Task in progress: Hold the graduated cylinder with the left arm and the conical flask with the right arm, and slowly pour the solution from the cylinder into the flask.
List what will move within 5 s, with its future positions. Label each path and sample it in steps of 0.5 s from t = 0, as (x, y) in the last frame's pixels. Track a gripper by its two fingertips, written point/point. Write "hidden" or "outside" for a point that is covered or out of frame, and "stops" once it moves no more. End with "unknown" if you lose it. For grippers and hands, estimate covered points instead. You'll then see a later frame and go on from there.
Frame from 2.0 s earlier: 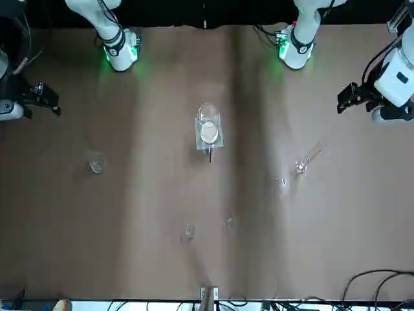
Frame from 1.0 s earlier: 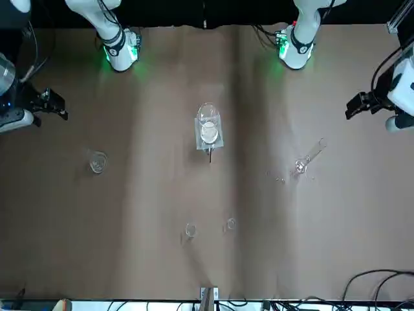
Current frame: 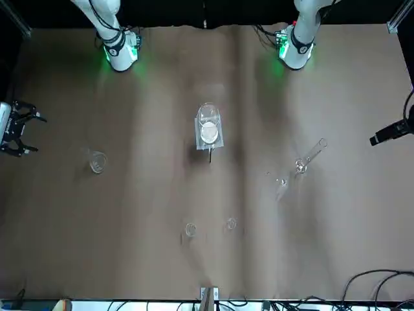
left gripper: (47, 121)/(38, 150) (57, 128)/(55, 158) (66, 133)/(65, 160) (73, 135)/(72, 162) (80, 138)/(79, 163) (86, 143)/(85, 163) (89, 143)/(89, 162) (90, 144)/(89, 160) stops
right gripper: (370, 139)/(373, 144) (377, 142)/(398, 150) (382, 142)/(399, 164) (369, 146)/(379, 172) (353, 148)/(357, 178) (337, 144)/(337, 171) (325, 145)/(324, 171) (320, 139)/(316, 164) (317, 136)/(312, 161) (313, 136)/(309, 161) (311, 138)/(308, 162)

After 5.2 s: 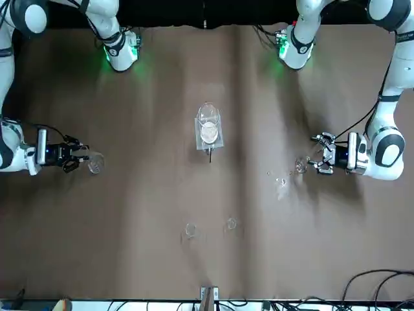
clear conical flask: (93, 160) (85, 155) (76, 150) (75, 146) (80, 145) (86, 142) (92, 139) (93, 137) (92, 137) (98, 134) (104, 131)
clear graduated cylinder: (310, 157) (310, 156) (310, 155) (310, 156) (310, 156) (308, 156) (305, 155) (288, 148) (268, 137) (262, 131) (256, 124)
left gripper: (89, 147)/(89, 158) (81, 142)/(81, 154) (72, 137)/(72, 150) (70, 133)/(72, 146) (76, 129)/(78, 143) (84, 124)/(86, 139) (91, 120)/(94, 135) (93, 117)/(97, 132) (92, 117)/(96, 132) (101, 114)/(104, 129) (109, 111)/(112, 127)
right gripper: (311, 138)/(307, 162) (310, 142)/(307, 159) (308, 146)/(307, 157) (309, 148)/(307, 158) (309, 148)/(308, 159) (305, 148)/(304, 158) (301, 147)/(300, 158) (283, 139)/(281, 151) (262, 128)/(260, 139) (256, 122)/(254, 135) (250, 116)/(249, 131)

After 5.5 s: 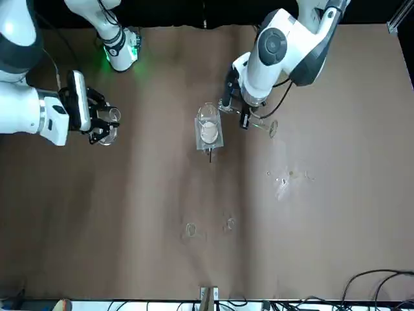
clear conical flask: (109, 129) (114, 126) (124, 122) (136, 118) (147, 113) (147, 113) (147, 113) (148, 111) (151, 107) (154, 104) (160, 101)
clear graduated cylinder: (250, 119) (249, 118) (245, 119) (243, 121) (241, 121) (241, 122) (242, 122) (244, 121) stops
left gripper: (117, 109)/(120, 124) (125, 107)/(128, 123) (137, 104)/(140, 120) (149, 101)/(151, 117) (161, 97)/(162, 112) (162, 98)/(162, 112) (162, 98)/(162, 113) (164, 97)/(163, 111) (167, 94)/(167, 109) (171, 92)/(171, 106) (177, 91)/(176, 104)
right gripper: (245, 110)/(243, 128) (242, 108)/(240, 124) (239, 111)/(237, 125) (236, 113)/(234, 128) (234, 114)/(232, 127) (234, 115)/(233, 128) (235, 115)/(234, 128) stops

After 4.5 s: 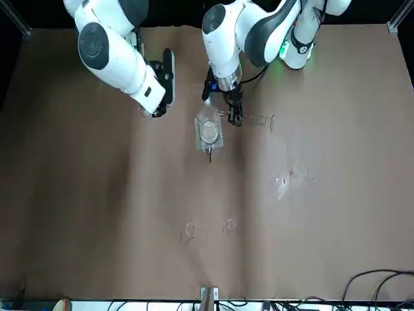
clear conical flask: (154, 104) (160, 101) (163, 102) (167, 101) (171, 102) (173, 103) (175, 104) (176, 106) stops
clear graduated cylinder: (245, 119) (245, 118) (245, 117) (241, 118) (241, 123) (257, 139) (274, 158) (291, 168) (302, 169) stops
left gripper: (171, 92)/(171, 106) (177, 91)/(176, 104) (179, 93)/(178, 106) (182, 93)/(181, 106) (186, 95)/(184, 108) (187, 96)/(185, 109) (189, 96)/(186, 109) (191, 98)/(188, 111) (193, 99)/(190, 111) stops
right gripper: (236, 113)/(235, 125) (236, 112)/(235, 125) (235, 111)/(235, 123) (235, 112)/(234, 127) (238, 117)/(235, 131) (253, 131)/(248, 142) (272, 147)/(268, 159) (288, 158)/(286, 170) (298, 163)/(296, 174) stops

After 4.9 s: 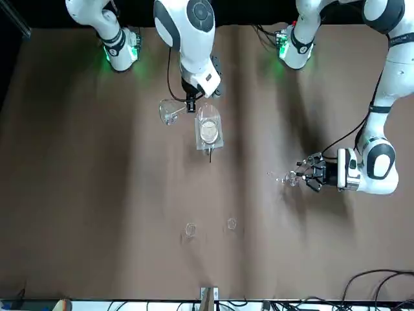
left gripper: (194, 100)/(191, 112) (194, 100)/(191, 112) (194, 100)/(191, 111) (196, 102)/(193, 114) (199, 105)/(196, 115) (200, 105)/(195, 115) (200, 104)/(195, 114) (201, 103)/(195, 114) (201, 103)/(195, 114) (201, 104)/(195, 115) (201, 107)/(195, 118)
right gripper: (297, 164)/(296, 174) (299, 163)/(297, 176) (302, 159)/(300, 183) (309, 157)/(309, 183) (339, 149)/(340, 176) (355, 131)/(358, 163) (349, 122)/(356, 154) (323, 122)/(337, 151) (316, 131)/(328, 140) (324, 125)/(329, 131) (331, 124)/(334, 129)

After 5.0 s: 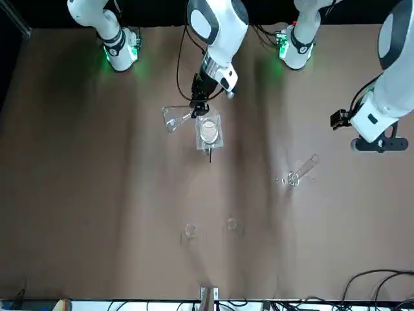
right gripper: (331, 124)/(334, 129) (328, 123)/(331, 128) (331, 118)/(333, 123) (336, 114)/(337, 120) stops

